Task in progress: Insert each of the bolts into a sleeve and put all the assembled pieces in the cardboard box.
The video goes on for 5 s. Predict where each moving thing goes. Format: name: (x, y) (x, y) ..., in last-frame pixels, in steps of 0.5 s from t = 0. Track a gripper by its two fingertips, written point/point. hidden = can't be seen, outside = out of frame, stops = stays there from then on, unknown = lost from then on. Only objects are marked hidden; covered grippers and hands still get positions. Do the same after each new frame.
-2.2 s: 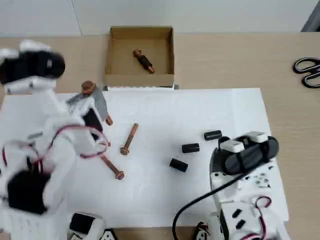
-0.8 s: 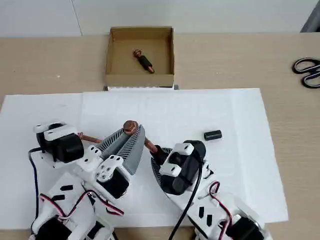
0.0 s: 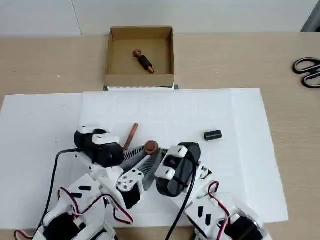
copper bolt: (159, 157) (162, 158) (162, 156) (166, 153) (180, 145) (188, 126) (178, 81) (171, 53) (167, 59) hidden hidden
black sleeve: (161, 158) (162, 158) (162, 154) (164, 151) (179, 143) (187, 125) (178, 80) (171, 50) hidden hidden hidden
left gripper: (147, 146)/(161, 149) (144, 148)/(162, 165) (124, 135)/(146, 143) (109, 132)/(114, 134) (106, 147)/(112, 148) stops
right gripper: (155, 159)/(166, 149) (153, 158)/(166, 148) (155, 157)/(167, 147) (159, 155)/(170, 146) (173, 147)/(185, 140) (180, 131)/(193, 125) (172, 85)/(184, 80) (165, 56)/(177, 52) (162, 62)/(173, 58) (160, 60)/(174, 57) (163, 82)/(175, 75)

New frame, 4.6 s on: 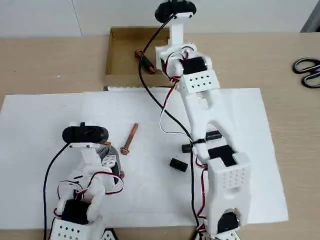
right gripper: (160, 59)/(175, 56) (165, 91)/(175, 82) (165, 126)/(173, 111) (178, 161)/(185, 145) (179, 167)/(186, 151) (178, 169)/(185, 154) (177, 171)/(184, 156) (176, 172)/(183, 157) (176, 173)/(183, 157) (175, 172)/(182, 160) (175, 171)/(180, 160)

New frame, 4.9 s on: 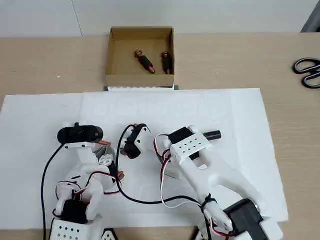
black sleeve: hidden (178, 166) (195, 169) (217, 173) (238, 176) stops
left gripper: (105, 145)/(110, 146) (102, 145)/(108, 146) (94, 139)/(100, 139) (84, 131)/(92, 130) (74, 122)/(83, 121) (74, 128)/(86, 121) (75, 134)/(89, 121) (76, 140)/(92, 122) (79, 145)/(93, 127) (82, 145)/(91, 128) (85, 143)/(90, 134)
right gripper: (174, 170)/(180, 160) (175, 171)/(180, 161) (193, 174)/(198, 164) (215, 178)/(219, 167) (237, 181)/(241, 170) stops

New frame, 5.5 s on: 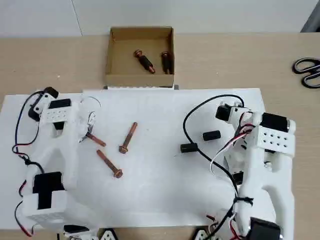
copper bolt: (91, 136) (98, 117) (105, 98) (111, 107) (117, 122) (127, 130) (137, 135) (140, 135) (140, 135) (144, 139) (150, 149)
black sleeve: (239, 178) (234, 165) (229, 151) (205, 150) (177, 152) (155, 152) (154, 153) (151, 155) (151, 155) (154, 152) (154, 153)
left gripper: (83, 139)/(89, 131) (92, 116)/(99, 111) (101, 93)/(110, 90) (104, 100)/(114, 97) (106, 113)/(119, 110) (115, 122)/(128, 119) (125, 126)/(139, 123) (127, 126)/(141, 123) (127, 126)/(141, 123) (132, 131)/(146, 128) (139, 139)/(152, 138)
right gripper: (237, 183)/(241, 173) (230, 168)/(238, 161) (222, 154)/(234, 149) (199, 153)/(211, 147) (171, 154)/(183, 146) (146, 153)/(160, 144) (145, 155)/(159, 145) (142, 156)/(156, 147) (142, 156)/(156, 146) (146, 155)/(158, 143) (147, 156)/(159, 145)

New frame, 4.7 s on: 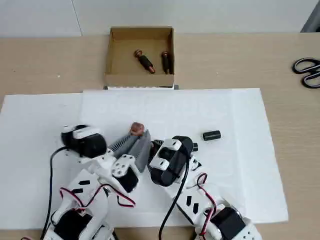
copper bolt: (146, 142) (152, 154) (158, 157) (159, 158) (159, 158) (172, 152) (191, 136) (186, 102) (168, 56) (158, 43) hidden
black sleeve: (156, 151) (152, 154) (157, 156) (157, 156) (158, 156) (171, 150) (190, 134) (185, 100) (167, 54) (158, 40) hidden
left gripper: (134, 133)/(148, 130) (142, 144)/(154, 143) (144, 143)/(160, 153) (136, 138)/(157, 147) (118, 133)/(136, 138) (104, 133)/(109, 135) (99, 130)/(104, 131) stops
right gripper: (149, 154)/(159, 142) (146, 157)/(158, 148) (149, 157)/(162, 147) (149, 157)/(162, 146) (149, 157)/(163, 147) (162, 149)/(176, 142) (180, 131)/(195, 129) (176, 99)/(190, 97) (159, 54)/(174, 52) (151, 40)/(165, 39) (151, 45)/(166, 42)

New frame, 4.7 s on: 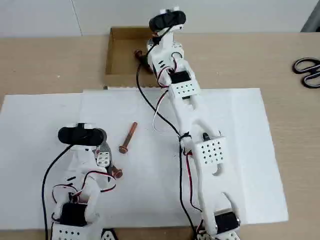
copper bolt: (158, 46) hidden hidden hidden hidden (158, 58) stops
black sleeve: (157, 43) hidden hidden hidden hidden (158, 60) stops
left gripper: (99, 130)/(104, 131) (99, 130)/(104, 131) (98, 129)/(103, 131) (96, 129)/(101, 131) (95, 129)/(100, 131) stops
right gripper: (150, 43)/(164, 41) (151, 45)/(167, 43) (155, 56)/(171, 52) (163, 79)/(175, 71) (172, 102)/(180, 90) (181, 128)/(186, 113) (185, 150)/(190, 133) (186, 155)/(191, 139) (189, 155)/(192, 140) (189, 153)/(192, 141) (191, 151)/(193, 141)

